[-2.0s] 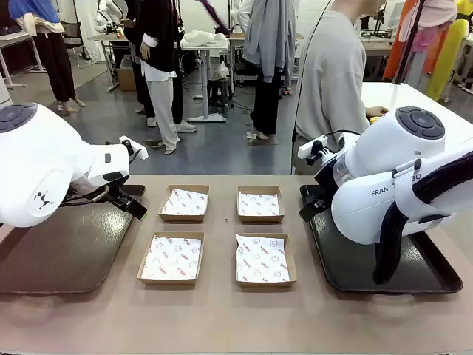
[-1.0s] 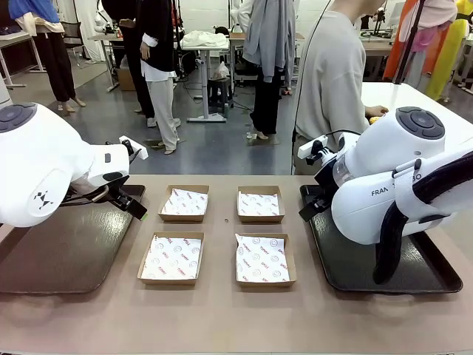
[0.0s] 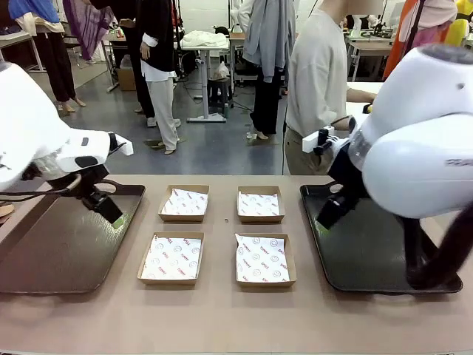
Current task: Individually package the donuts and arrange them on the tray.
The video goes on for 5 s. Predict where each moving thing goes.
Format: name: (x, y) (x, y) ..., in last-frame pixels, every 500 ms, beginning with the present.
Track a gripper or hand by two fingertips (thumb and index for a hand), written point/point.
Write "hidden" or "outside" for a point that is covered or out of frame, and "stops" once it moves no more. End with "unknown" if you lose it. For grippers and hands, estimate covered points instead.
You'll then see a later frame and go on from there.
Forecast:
small black serving tray: hidden (346, 129) (316, 131) (270, 130) (235, 133) (220, 141) (215, 148) (210, 156) (207, 160) (211, 155) (219, 149)
dark donut with purple sprinkles: hidden (330, 122) (298, 122) (254, 118) (226, 120) (213, 126) (205, 133) (196, 139) (192, 143) (196, 138) (204, 133)
red glazed donut: hidden (348, 132) (309, 132) (254, 130) (216, 131) (199, 138) (192, 147) (186, 157) (183, 162) (188, 156) (196, 149)
yellow sprinkled donut: hidden (353, 121) (324, 121) (283, 120) (255, 125) (243, 132) (238, 137) (233, 143) (230, 146) (233, 141) (240, 135)
chocolate donut with nut topping: hidden hidden (314, 132) (287, 132) (247, 136) (233, 144) (231, 152) (230, 160) (229, 164) (232, 158) (240, 151)
hand on the left: (380, 100)/(384, 104) (339, 119)/(337, 127) (285, 126)/(280, 134) (234, 122)/(227, 128) (200, 122)/(193, 126) (184, 128)/(176, 132) (173, 137)/(165, 142) (163, 146)/(154, 152) (158, 151)/(149, 158) (162, 145)/(153, 152) (171, 139)/(162, 146)
hand on the right: outside (367, 115)/(375, 118) (346, 123)/(354, 126) (309, 127)/(316, 131) (276, 135)/(280, 140) (265, 143)/(268, 149) (265, 149)/(269, 154) (265, 155)/(269, 159) (264, 158)/(269, 162) (266, 152)/(272, 156) (272, 146)/(279, 150)
robot's left gripper: (119, 224)/(96, 206) (105, 230)/(82, 211) (114, 218)/(92, 211) (79, 169)/(81, 194) (44, 182)/(49, 215) (35, 186)/(39, 220) stops
robot's right gripper: (347, 206)/(322, 227) (370, 215)/(343, 237) (363, 206)/(337, 207) (411, 178)/(415, 145) outside outside (472, 256)/outside (472, 256)/outside (472, 256)/outside (472, 256)/outside (468, 250)/outside

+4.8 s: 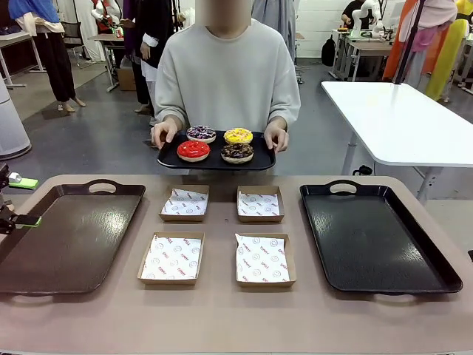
small black serving tray: (217, 150) (223, 146) (225, 142) (226, 140) (227, 138) (228, 138) stops
dark donut with purple sprinkles: (201, 134) (208, 131) (208, 127) (209, 125) (210, 124) stops
red glazed donut: (193, 151) (200, 146) (202, 143) (204, 140) (204, 138) (205, 137) stops
yellow sprinkled donut: (238, 136) (244, 132) (245, 129) (245, 127) (245, 125) stops
chocolate donut with nut topping: (237, 153) (243, 149) (245, 144) (245, 141) (245, 139) (247, 138) stops
hand on the left: (169, 141)/(159, 147) (176, 138)/(166, 144) (178, 135)/(169, 141) (179, 135)/(170, 139) (179, 134)/(170, 138) (180, 133)/(171, 137) stops
hand on the right: (270, 147)/(276, 152) (276, 145)/(282, 149) (276, 140)/(283, 145) (276, 138)/(283, 142) (276, 136)/(283, 140) (277, 135)/(284, 139) stops
robot's right gripper: (472, 256)/outside (435, 227)/(428, 195) (362, 224)/(329, 207) (332, 239)/(295, 229) (329, 244)/(291, 236) (329, 244)/(291, 236) (321, 244)/(282, 237) (312, 242)/(274, 237) (310, 252)/(273, 248) (297, 259)/(281, 259) (294, 258)/(280, 257)

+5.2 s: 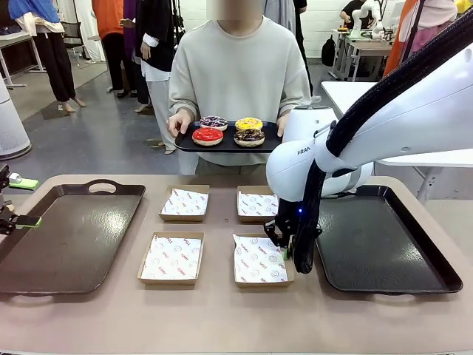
paper-lined cardboard box: (263, 260) (262, 260) (275, 219) (273, 169) (274, 147) (276, 146) (276, 146) (275, 146) (275, 147) (285, 149) (310, 155)
small black serving tray: (231, 138) (231, 137) (229, 136) (228, 137) (227, 141) (227, 144) (228, 145) (229, 146) (230, 146) (229, 146) (224, 146)
dark donut with purple sprinkles: (214, 124) (214, 123) (213, 122) (212, 123) (211, 127) (210, 130) (220, 114) (240, 116) (260, 136) (282, 150) (306, 156)
red glazed donut: (208, 136) (208, 135) (206, 135) (205, 136) (204, 141) (204, 145) (205, 146) (206, 146) (208, 146) (206, 146) (201, 146)
yellow sprinkled donut: (249, 125) (249, 124) (248, 124) (247, 124) (246, 128) (245, 131) (245, 131) (246, 131) (248, 132) (247, 133) (242, 133)
chocolate donut with nut topping: (249, 138) (249, 137) (248, 136) (247, 137) (244, 142) (244, 146) (245, 147) (246, 147) (248, 147) (247, 146) (243, 146)
hand on the left: (183, 132)/(174, 137) (183, 132)/(174, 136) (182, 131)/(174, 135) (183, 129)/(174, 135) (208, 123)/(195, 132) (222, 124)/(212, 134) (232, 113)/(231, 122) (233, 104)/(237, 111) (221, 103)/(227, 108) (208, 108)/(212, 112) (191, 122)/(191, 126)
robot's left gripper: (35, 189)/(38, 222) (35, 189)/(38, 222) (35, 189)/(38, 222) (35, 189)/(38, 222) (35, 189)/(38, 222) (35, 189)/(38, 222) (35, 189)/(38, 222) (35, 189)/(38, 222) (35, 189)/(38, 222) (37, 188)/(38, 222) (78, 159)/(62, 188)
robot's right gripper: (290, 258)/(284, 258) (288, 256)/(288, 256) (306, 207)/(306, 207) (299, 149)/(299, 149) (301, 139)/(300, 139) (301, 141)/(300, 141) (300, 141)/(300, 141) (300, 141)/(300, 141) (300, 141)/(300, 141) (300, 141)/(299, 141) (317, 134)/(316, 134)

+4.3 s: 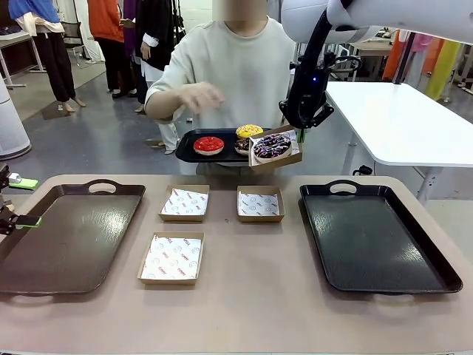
paper-lined cardboard box: (275, 147) (300, 153) (326, 158) (349, 173) (355, 193) (356, 197) (356, 197) (359, 204) (367, 224) (372, 241) (366, 244)
small black serving tray: (231, 146) (226, 146) (221, 146) (217, 146) (223, 144) (230, 142) stops
dark donut with purple sprinkles: (272, 148) (296, 154) (320, 160) (341, 175) (348, 195) (349, 200) (348, 200) (352, 207) (360, 227) (365, 245) (358, 248)
red glazed donut: (208, 146) (203, 146) (198, 146) (194, 146) (201, 144) (207, 141) stops
yellow sprinkled donut: (249, 132) (244, 133) (239, 134) (235, 134) (241, 133) (247, 130) stops
chocolate donut with nut topping: (249, 146) (245, 146) (240, 146) (236, 146) (242, 145) (248, 143) stops
hand on the left: (214, 102)/(221, 106) (198, 116)/(199, 120) (181, 131)/(178, 135) (168, 142)/(160, 146) (174, 140)/(168, 143) (180, 137)/(174, 141) (183, 136)/(177, 141) (183, 136)/(177, 141) stops
hand on the right: (282, 133)/(287, 141) (277, 137)/(282, 144) (272, 140)/(277, 148) (268, 142)/(273, 149) (274, 140)/(280, 147) (280, 138)/(285, 144) stops
robot's left gripper: (35, 189)/(38, 222) (58, 173)/(50, 204) (106, 164)/(76, 184) (142, 197)/(105, 203) (158, 219)/(123, 223) (163, 233)/(127, 235) (163, 230)/(127, 233) (167, 240)/(130, 241) (176, 248)/(139, 250) (173, 248)/(135, 250) (165, 248)/(127, 251)
robot's right gripper: (300, 141)/(300, 141) (302, 141)/(302, 141) (345, 131)/(345, 131) (371, 166)/(371, 166) (378, 191)/(378, 191) (380, 193)/(380, 193) (380, 193)/(380, 193) (384, 201)/(383, 201) (400, 226)/(399, 226) (398, 236)/(398, 236) (391, 241)/(390, 241)

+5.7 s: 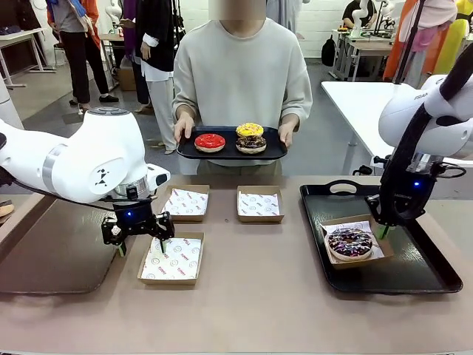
paper-lined cardboard box: (357, 241) (358, 244) (359, 245) (361, 247) (362, 249) stops
paper-lined cardboard box: (172, 258) (172, 258) (172, 258) (173, 258) (173, 258) (174, 255) (177, 242) (181, 228) (187, 208) (194, 188) (198, 180)
dark donut with purple sprinkles: (350, 244) (352, 248) (354, 248) (355, 250) stops
hand on the left: (187, 137)/(178, 141) (187, 136)/(178, 141) (187, 136)/(178, 141) (187, 136)/(178, 141) (188, 136)/(178, 141) (188, 136)/(178, 141) (188, 135)/(178, 140) (190, 133)/(180, 138) (201, 127)/(189, 135) (211, 121)/(198, 131) (224, 125)/(213, 134)
robot's left gripper: (162, 250)/(125, 254) (162, 253)/(125, 256) (162, 255)/(125, 258) (154, 258)/(147, 259) (158, 256)/(145, 258) (151, 256)/(151, 256) (152, 253)/(152, 253) (157, 217)/(156, 217) (163, 189)/(163, 189) (173, 178)/(173, 178) (176, 177)/(176, 177)
robot's right gripper: (380, 237)/(380, 237) (382, 237)/(382, 237) (384, 238)/(383, 238) (400, 236)/(369, 234) (399, 237)/(371, 235) (405, 236)/(368, 232) (403, 229)/(366, 222) (442, 194)/(417, 167) outside outside outside

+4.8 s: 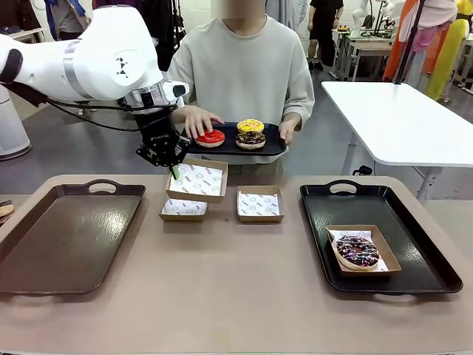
paper-lined cardboard box: (197, 180) (198, 180) (198, 180) (198, 180) (199, 181) (199, 182) (197, 184) (173, 187) (134, 187) (102, 194) (92, 204)
red glazed donut: (210, 138) (211, 136) (206, 153) (200, 175) (199, 181) (200, 182) (199, 184) (178, 187) (141, 187) (111, 195) (101, 205)
yellow sprinkled donut: (251, 126) (251, 128) (252, 129) (253, 129) (255, 129) (252, 131) (245, 133) (243, 133) (246, 130) (249, 128) (251, 126)
hand on the left: (224, 123)/(211, 131) (225, 129)/(214, 138) (223, 149)/(208, 158) (221, 171)/(200, 181) (217, 159)/(203, 165) (194, 140)/(188, 145) (179, 134)/(175, 138) (178, 137)/(172, 138) (180, 135)/(174, 138) (184, 134)/(177, 138) (188, 132)/(181, 137)
robot's left gripper: (176, 176)/(175, 177) (177, 177)/(176, 177) (177, 177)/(176, 177) (177, 177)/(176, 177) (177, 177)/(176, 177) (177, 177)/(176, 177) (177, 177)/(176, 177) (154, 173)/(154, 173) (107, 173)/(107, 173) (78, 189)/(78, 189) (69, 200)/(68, 200)
robot's right gripper: outside outside outside outside outside outside outside outside (421, 156)/(401, 128) (372, 154)/(345, 135) (356, 163)/(328, 148)

